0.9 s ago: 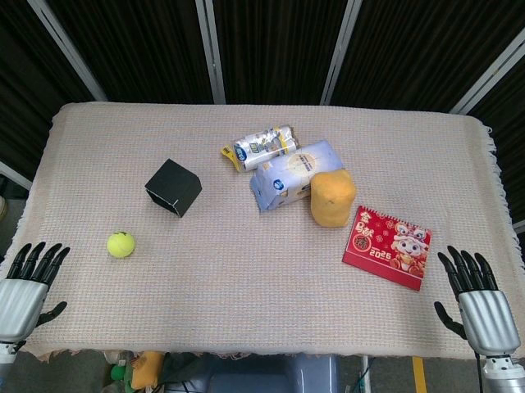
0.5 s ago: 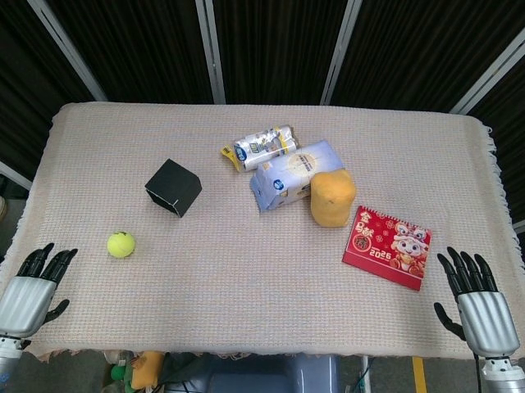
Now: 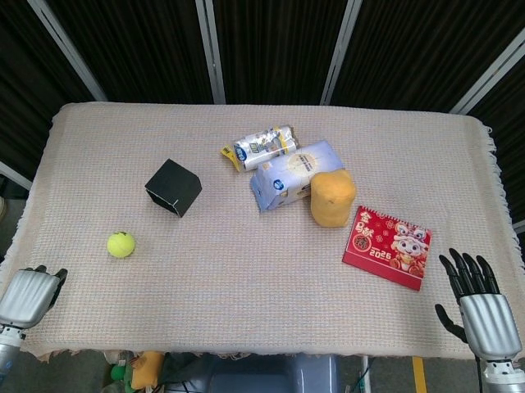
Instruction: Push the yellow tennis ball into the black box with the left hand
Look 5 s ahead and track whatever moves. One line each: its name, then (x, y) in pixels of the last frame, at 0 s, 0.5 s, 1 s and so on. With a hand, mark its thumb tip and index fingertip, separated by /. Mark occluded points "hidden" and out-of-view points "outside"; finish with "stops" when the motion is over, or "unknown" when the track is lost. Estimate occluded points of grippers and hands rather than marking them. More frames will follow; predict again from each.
yellow tennis ball: (121, 245) (121, 245) (121, 245) (125, 239) (130, 231) (136, 223) (143, 215) (148, 208) (150, 205) hidden hidden
left robot hand: (54, 296)/(58, 284) (75, 282)/(79, 273) (92, 272)/(95, 264) (102, 266)/(105, 258) (111, 258)/(114, 251) (118, 248)/(121, 241) (126, 239)/(129, 232) (135, 232)/(138, 224) (143, 227)/(147, 219) (150, 225)/(158, 213) (152, 224)/(165, 207)
right robot hand: (437, 305)/(440, 255) (436, 305)/(439, 255) (439, 304)/(441, 254) (439, 304)/(441, 254) (439, 304)/(442, 254) (440, 304)/(442, 254) (440, 305)/(444, 255) (441, 305)/(445, 255) (443, 305)/(447, 255) stops

